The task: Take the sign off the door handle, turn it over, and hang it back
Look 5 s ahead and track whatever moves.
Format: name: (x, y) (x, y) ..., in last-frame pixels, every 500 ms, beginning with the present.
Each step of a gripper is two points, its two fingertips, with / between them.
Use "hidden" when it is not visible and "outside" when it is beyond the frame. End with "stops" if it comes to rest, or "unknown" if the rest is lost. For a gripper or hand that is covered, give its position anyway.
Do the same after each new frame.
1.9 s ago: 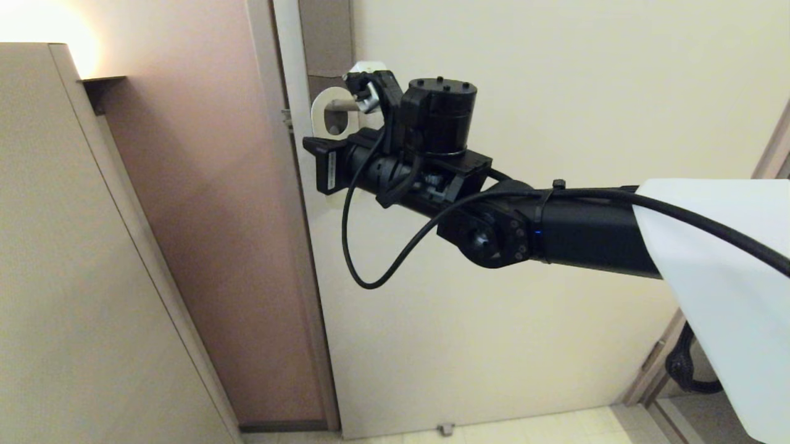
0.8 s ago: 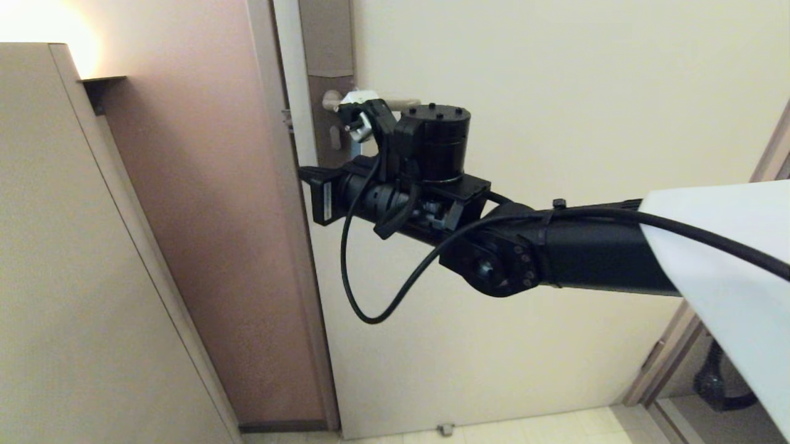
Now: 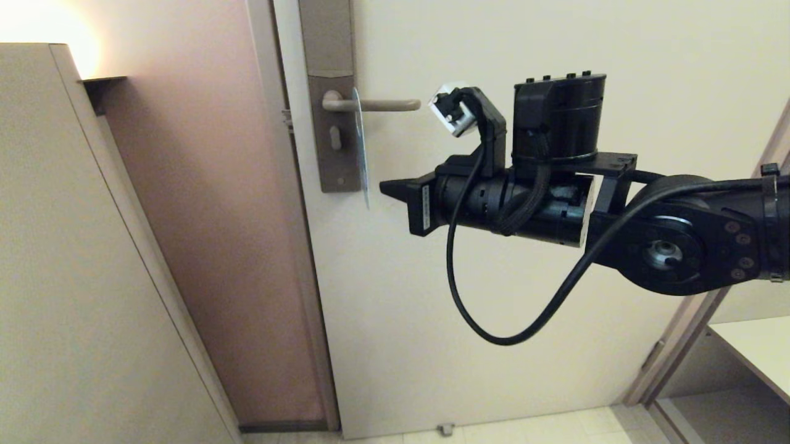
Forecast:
white door hanger sign: (362, 148) (357, 148) (356, 148) (350, 148) (338, 149) (337, 148) stops
robot's right gripper: (381, 182)/(382, 181) (382, 156)/(383, 156) (370, 163)/(371, 163) (354, 150)/(355, 150) (347, 165)/(348, 164) (340, 162)/(341, 162) (330, 147)/(331, 147) (329, 152)/(330, 151) (332, 163)/(333, 162) (339, 157)/(340, 157) (334, 135)/(335, 135)

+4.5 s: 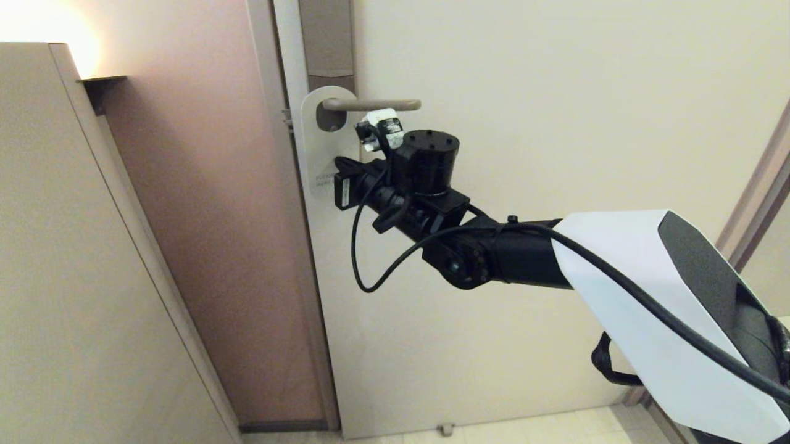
robot's right gripper: (339, 155)/(340, 155) (332, 135)/(334, 135) (319, 150)/(320, 150) (332, 160)/(334, 160) (413, 176)/(414, 176) (669, 193)/(671, 193) outside outside outside outside outside

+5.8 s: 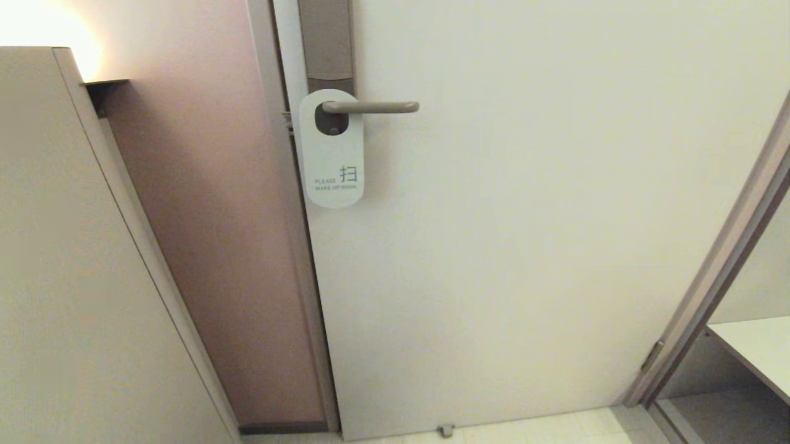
white door hanger sign: (331, 148) (331, 148) (327, 148) (311, 150) (296, 151) (293, 153) stops
robot's left gripper: outside outside outside outside outside outside outside outside outside outside (67, 288)/(69, 288)

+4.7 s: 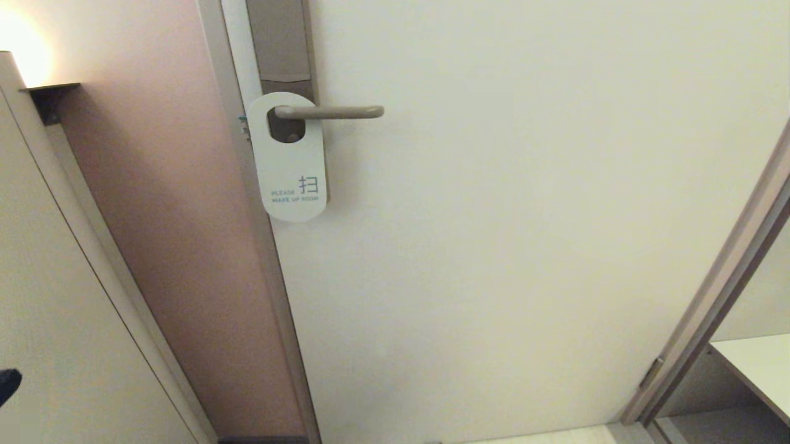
robot's left gripper: (13, 380)/(15, 381) (98, 260)/(100, 260) (189, 213)/(190, 214) (222, 198)/(223, 198) (236, 201)/(246, 205) (236, 187)/(254, 198) (243, 175)/(260, 188) (255, 178)/(272, 191) (264, 174)/(281, 188) (268, 171)/(286, 184) (280, 173)/(298, 186)

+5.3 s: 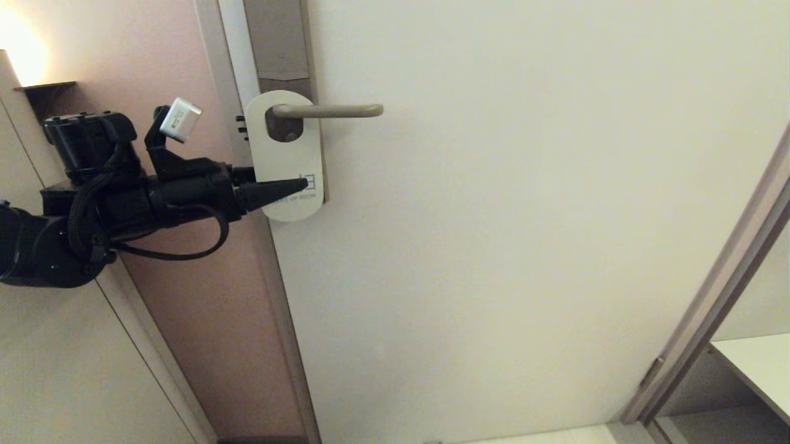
robot's left gripper: (286, 174)/(304, 188) (286, 169)/(305, 183) (285, 166)/(305, 179) (283, 165)/(305, 177) (287, 165)/(309, 178) (295, 164)/(309, 172) (301, 167)/(302, 167) (304, 159)/(305, 159) (313, 154)/(314, 154) (314, 156)/(315, 157) (313, 160)/(314, 161)

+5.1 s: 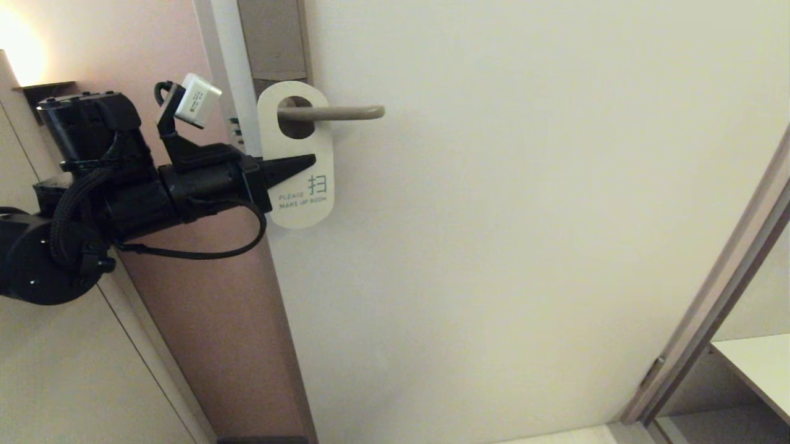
white door hanger sign: (298, 154) (296, 153) (303, 148) (311, 142) (318, 137) (327, 139) (338, 145) (345, 141) (346, 134) stops
robot's left gripper: (313, 164)/(314, 164) (309, 162)/(310, 163) (313, 161)/(314, 161) (322, 152)/(323, 152) (330, 147)/(331, 147) (339, 148)/(340, 149) (348, 153)/(349, 154) (352, 145)/(353, 146) (355, 142)/(357, 143) stops

